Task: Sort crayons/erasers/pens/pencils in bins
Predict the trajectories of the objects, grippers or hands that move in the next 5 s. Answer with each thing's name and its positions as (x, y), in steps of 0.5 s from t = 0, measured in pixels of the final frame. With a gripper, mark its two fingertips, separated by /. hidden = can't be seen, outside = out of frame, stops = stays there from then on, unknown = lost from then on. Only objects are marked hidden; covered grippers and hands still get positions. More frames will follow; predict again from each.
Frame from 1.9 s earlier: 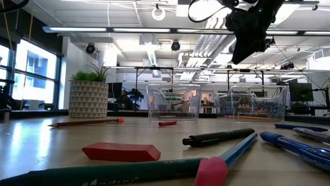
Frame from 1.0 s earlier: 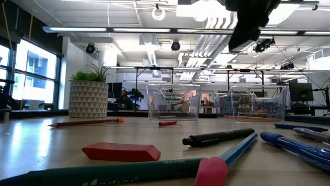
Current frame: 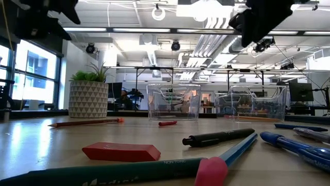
clear grey pen: (315, 135) (315, 135) (315, 135) (315, 135) (315, 136) (318, 137) (318, 138) (303, 113) (266, 57) (290, 29) (320, 19)
robot's left gripper: (75, 42)/(84, 28) (84, 49)/(93, 37) (86, 50)/(94, 39) stops
robot's right gripper: (254, 42)/(245, 46) (274, 60)/(257, 62) (297, 78)/(273, 79) (324, 115)/(293, 114) outside/(298, 129) outside/(299, 141) (316, 144)/(314, 144) (303, 116)/(302, 116) (265, 61)/(265, 61) (284, 31)/(284, 31) outside

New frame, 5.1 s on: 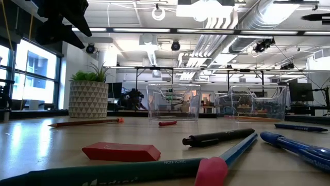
robot's left gripper: (87, 50)/(94, 39) (91, 55)/(99, 45) (104, 65)/(114, 56) (105, 56)/(113, 51) (102, 79)/(110, 78) (105, 86)/(115, 85) (111, 101)/(122, 101) (113, 112)/(124, 113) (110, 123)/(121, 125) (113, 125)/(118, 126) (115, 124)/(116, 124)

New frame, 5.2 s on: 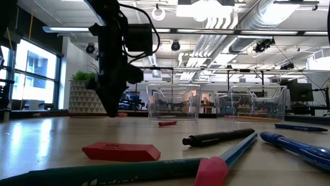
red pencil with orange eraser cap: (90, 115) (114, 86) (138, 58) (164, 30) (176, 17) (180, 12) (180, 11) (181, 14) (184, 24) (200, 45) (221, 64)
robot's left gripper: (115, 118)/(116, 118) (134, 95)/(135, 94) (161, 49)/(162, 48) (179, 23)/(179, 22) (184, 2)/(184, 1) outside outside outside (182, 2)/outside (173, 25)/(177, 21) (164, 40)/(167, 37)
robot's right gripper: outside outside outside outside/(253, 2) outside/(228, 2) outside outside/(185, 4) (179, 1)/(179, 5) (180, 9)/(180, 9) (195, 40)/(195, 40) (219, 62)/(219, 62)

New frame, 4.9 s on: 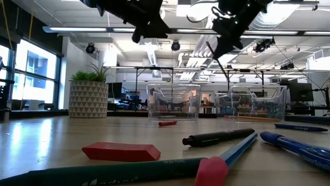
red pencil with orange eraser cap: (219, 62) (229, 74) (238, 87) (245, 99) (246, 117) stops
robot's left gripper: (166, 36)/(170, 33) (151, 54)/(155, 52) (145, 56)/(149, 54) (145, 55)/(148, 55) (145, 55)/(148, 55) (140, 60)/(143, 59) (130, 64)/(134, 62) (140, 57)/(145, 53) (145, 39)/(151, 34) (150, 62)/(157, 58) (161, 89)/(169, 86)
robot's right gripper: (214, 58)/(214, 58) (231, 77)/(231, 77) (240, 91)/(240, 91) (240, 99)/(240, 99) (240, 100)/(242, 101) (236, 86)/(239, 87) (236, 69)/(239, 71) stops

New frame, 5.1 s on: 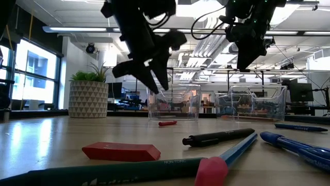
red crayon: (168, 123) (168, 123) (168, 123) (166, 123) (164, 123) (163, 123) (168, 112) (169, 97) (166, 83) (163, 68) (161, 86)
robot's left gripper: (161, 94)/(169, 92) (161, 106)/(169, 105) (166, 117)/(174, 116) (164, 127)/(172, 127) (159, 130)/(161, 131) (160, 133)/(161, 133) (167, 117)/(167, 117) (188, 79)/(188, 79) (175, 60)/(175, 59) (160, 68)/(160, 68) (158, 85)/(159, 85)
robot's right gripper: (239, 69)/(241, 70) (236, 68)/(238, 70) (235, 68)/(237, 69) (235, 68)/(237, 69) (235, 68)/(237, 69) (235, 68)/(237, 69) (235, 68)/(238, 70) (236, 68)/(237, 70) (229, 65)/(230, 67) (216, 59)/(218, 60) (218, 60)/(222, 62)

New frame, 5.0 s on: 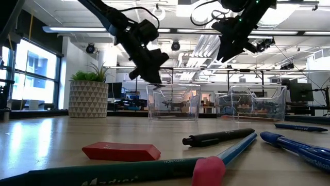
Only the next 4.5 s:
red crayon: (161, 86) (162, 94) (161, 95) (161, 105) (162, 117) stops
robot's left gripper: (158, 85)/(159, 85) (158, 93)/(158, 93) (157, 95)/(157, 95) (156, 96)/(157, 95) (156, 92)/(158, 91) (155, 64)/(157, 63) (141, 60)/(143, 59) stops
robot's right gripper: (218, 60)/(222, 62) (223, 62)/(227, 65) (233, 65)/(238, 68) (253, 77)/(258, 79) (267, 88)/(273, 90) (283, 100)/(289, 101) (276, 102)/(282, 103) (282, 112)/(294, 112) (295, 123)/(305, 123) (304, 134)/(311, 133)

